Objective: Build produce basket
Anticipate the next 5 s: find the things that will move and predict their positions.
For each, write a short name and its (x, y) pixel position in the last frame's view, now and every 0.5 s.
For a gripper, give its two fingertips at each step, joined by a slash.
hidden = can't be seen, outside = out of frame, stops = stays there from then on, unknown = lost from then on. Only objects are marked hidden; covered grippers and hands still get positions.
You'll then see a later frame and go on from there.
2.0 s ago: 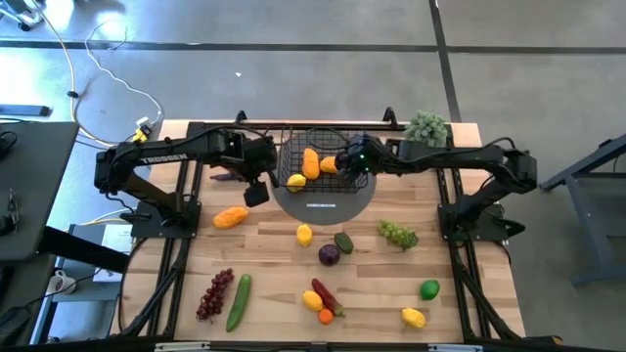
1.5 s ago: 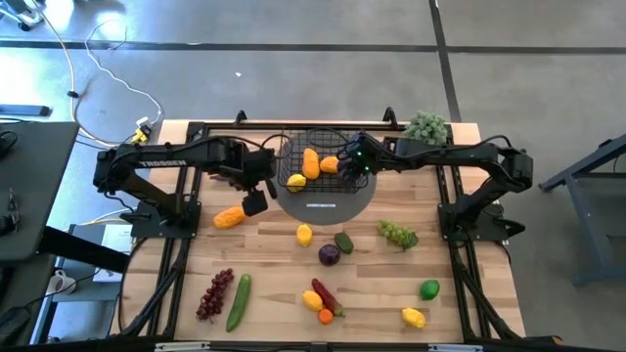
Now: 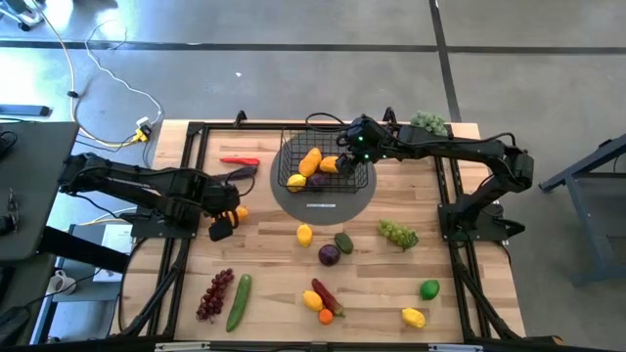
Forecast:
orange papaya: (230, 217) (230, 217) (229, 217) (228, 216) (240, 204) (252, 193) (276, 159) (293, 147) (301, 147) (299, 152) (297, 157)
robot's left gripper: (227, 207)/(230, 223) (221, 207)/(227, 221) (225, 204)/(231, 218) (226, 208)/(232, 222) (232, 212)/(235, 221) (258, 187)/(262, 197) (279, 155)/(285, 164) (299, 143)/(305, 152) (300, 143)/(308, 151) (294, 137)/(306, 146) (298, 127)/(309, 140)
robot's right gripper: (337, 161)/(347, 151) (337, 161)/(347, 151) (336, 162)/(346, 152) (337, 163)/(346, 153) (336, 163)/(346, 153) (338, 161)/(348, 151) (342, 153)/(353, 145) (343, 150)/(355, 141) (345, 152)/(356, 143) (346, 159)/(358, 152) (347, 183)/(359, 176)

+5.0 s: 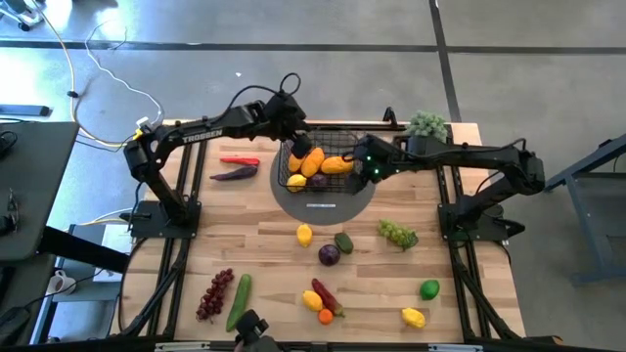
dark green avocado: (343, 242) (343, 242) hidden hidden hidden hidden hidden hidden (338, 165) (340, 165) (342, 175)
robot's left gripper: (298, 127)/(309, 140) (289, 127)/(298, 142) (276, 144)/(286, 159) (262, 168)/(272, 184) (261, 171)/(272, 187) (262, 171)/(272, 187) (261, 171)/(272, 187) (262, 171)/(272, 187) (265, 170)/(275, 186) (280, 167)/(289, 184) (285, 173)/(292, 191)
robot's right gripper: (347, 183)/(359, 176) (354, 211)/(366, 202) (353, 229)/(363, 219) (346, 242)/(357, 230) (342, 246)/(353, 235) (342, 246)/(352, 237) (348, 241)/(352, 237) (339, 220)/(343, 216) (340, 181)/(343, 177) (345, 173)/(347, 168) (347, 181)/(349, 175)

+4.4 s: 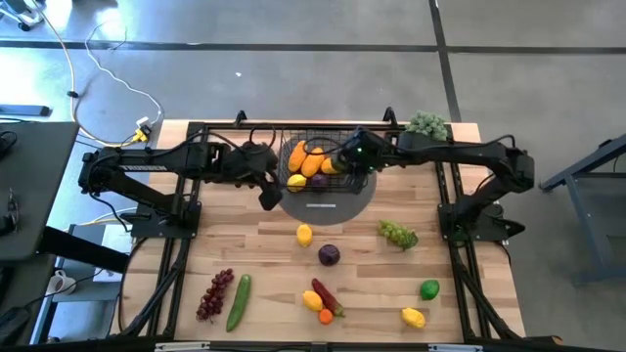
dark green avocado: (339, 162) (342, 174) stops
robot's left gripper: (277, 168)/(287, 185) (283, 169)/(291, 187) (285, 186)/(292, 203) (273, 200)/(282, 217) (281, 197)/(290, 214) (288, 211)/(304, 217) (291, 223)/(308, 228) (294, 227)/(312, 232) (296, 232)/(313, 236) (299, 234)/(308, 238) (301, 205)/(310, 211)
robot's right gripper: (345, 171)/(348, 166) (347, 181)/(349, 176) (349, 184)/(353, 175) (350, 185)/(355, 173) (352, 177)/(358, 166) (353, 176)/(360, 165) stops

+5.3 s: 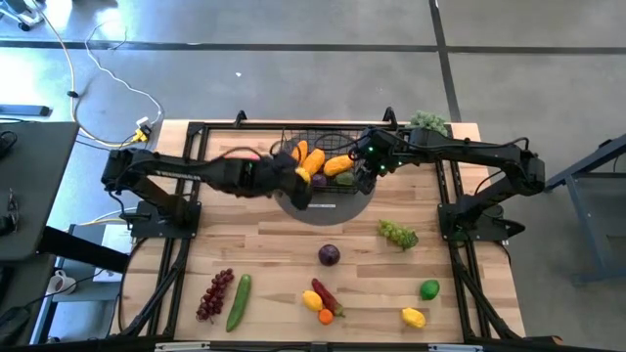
yellow lemon: (300, 176) (297, 155) (294, 157) (298, 168) stops
robot's left gripper: (298, 174)/(306, 181) (294, 151)/(301, 161) (291, 151)/(297, 164) (288, 148)/(296, 163) (280, 142)/(288, 157) (270, 159)/(278, 173) (265, 173)/(274, 186) (266, 177)/(275, 190) stops
robot's right gripper: (356, 178)/(364, 168) (355, 176)/(365, 168) (354, 179)/(364, 173) (351, 188)/(361, 180) (349, 197)/(358, 188) (346, 209)/(353, 197) (346, 227)/(350, 212) (349, 241)/(349, 224) (341, 255)/(338, 238) (335, 261)/(332, 245) (332, 262)/(331, 246)

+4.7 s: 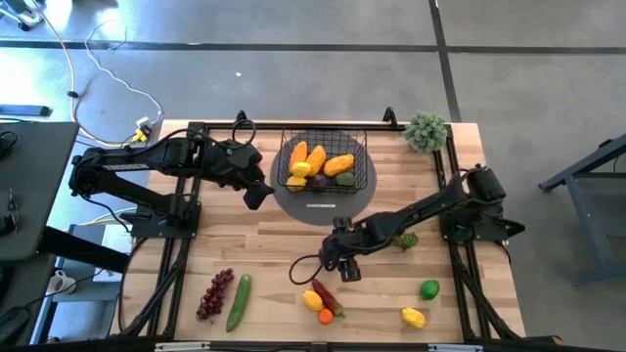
large dark purple plum: (330, 255) (327, 254) (321, 254) (313, 253) (309, 252) (309, 252) (309, 252) (308, 248) (309, 233) (310, 212) (311, 191)
robot's right gripper: (335, 262)/(332, 247) (329, 257)/(329, 242) (330, 258)/(329, 243) (325, 256)/(325, 241) (309, 253)/(310, 237) (305, 258)/(306, 238) (306, 262)/(307, 239) (306, 257)/(308, 237) (307, 253)/(310, 240) (303, 233)/(309, 221) (302, 198)/(311, 188)

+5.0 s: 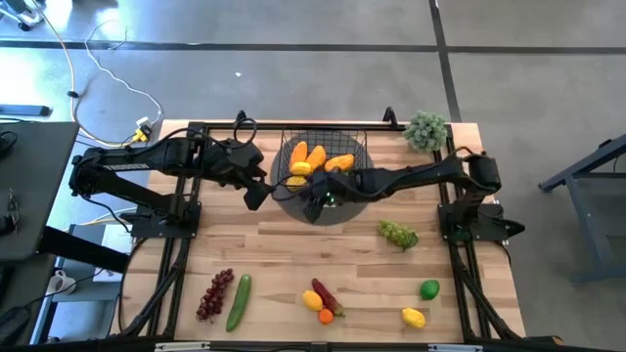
large dark purple plum: (311, 191) (319, 168) (323, 163) (325, 170) (329, 173) stops
robot's left gripper: (267, 175)/(275, 189) (275, 172)/(283, 186) (275, 172)/(283, 186) (274, 172)/(282, 186) (272, 174)/(280, 188) (259, 181)/(267, 195) (252, 190)/(257, 206) (248, 195)/(251, 212) (233, 210)/(240, 226) (226, 214)/(237, 229) (226, 185)/(236, 199)
robot's right gripper: (302, 198)/(311, 188) (311, 170)/(319, 160) (318, 171)/(324, 160) (319, 176)/(324, 165) (321, 178)/(329, 164) (322, 173)/(332, 161) (325, 173)/(337, 163) (324, 198)/(337, 189) (338, 208)/(352, 197) (345, 212)/(357, 198) (345, 212)/(357, 198)

